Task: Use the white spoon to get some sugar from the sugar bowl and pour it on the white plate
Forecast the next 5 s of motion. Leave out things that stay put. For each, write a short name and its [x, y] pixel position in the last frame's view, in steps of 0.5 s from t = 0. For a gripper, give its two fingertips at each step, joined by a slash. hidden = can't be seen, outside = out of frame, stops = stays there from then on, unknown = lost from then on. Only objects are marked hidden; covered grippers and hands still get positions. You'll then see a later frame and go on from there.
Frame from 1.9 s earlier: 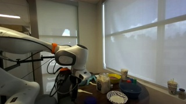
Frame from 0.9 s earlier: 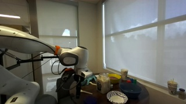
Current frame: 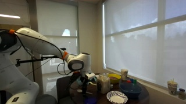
white plastic spoon: [84, 92] [84, 92] [84, 92] [84, 91] [85, 90] [87, 84] [91, 82] [94, 79] [98, 73] [99, 72] [100, 71]
gripper: [85, 96]/[86, 90] [86, 95]/[87, 91] [86, 94]/[87, 90] [87, 92]/[87, 91] [88, 91]/[88, 90] [91, 85]/[91, 84] [90, 86]/[90, 85] [95, 81]/[95, 80] [100, 71]/[100, 70] stops

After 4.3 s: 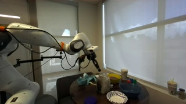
white plastic spoon: [99, 72] [100, 71] [103, 71] [107, 71] [107, 71] [107, 72] [107, 74] [107, 74] [107, 75] stops
gripper: [100, 71]/[100, 71] [100, 71]/[100, 71] [105, 67]/[105, 66] [110, 68]/[110, 68] [109, 68]/[109, 68] [110, 70]/[110, 69] [109, 71]/[109, 71] [109, 72]/[109, 71] [109, 72]/[109, 72] [109, 73]/[109, 72] [108, 74]/[108, 74]

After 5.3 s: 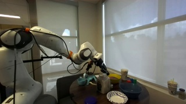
white plastic spoon: [106, 76] [107, 76] [107, 76] [108, 75] [109, 74] [109, 72] [111, 70] [113, 72] [116, 75] [120, 78] [123, 80]
gripper: [108, 75]/[108, 74] [109, 75]/[109, 74] [109, 75]/[109, 74] [110, 75]/[110, 74] [111, 73]/[111, 73] [110, 72]/[111, 71] [113, 70]/[113, 69] [115, 72]/[116, 71] [118, 75]/[118, 74] [122, 78]/[122, 77] [125, 80]/[126, 79]

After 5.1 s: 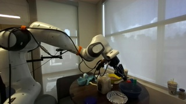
white plastic spoon: [123, 80] [125, 79] [126, 77] [125, 74] [123, 71] [122, 69] [121, 66] [120, 66] [118, 72] [110, 78] [103, 81]
gripper: [126, 80]/[126, 79] [127, 78]/[127, 77] [128, 75]/[128, 74] [127, 73]/[127, 72] [124, 69]/[124, 68] [123, 67]/[122, 67] [121, 63]/[121, 63] [121, 62]/[120, 62] [120, 70]/[120, 70] [111, 78]/[111, 78] [105, 80]/[106, 79]

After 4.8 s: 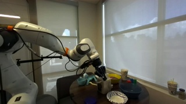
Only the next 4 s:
white plastic spoon: [103, 80] [102, 81] [92, 86] [87, 89] [85, 91] stops
gripper: [105, 80]/[106, 79] [104, 80]/[105, 80] [93, 86]/[94, 85] [88, 90]/[88, 89] [87, 93]/[88, 92] [87, 91]/[89, 88] [89, 81]/[91, 77] [90, 72]/[90, 69] [93, 65]/[92, 63]

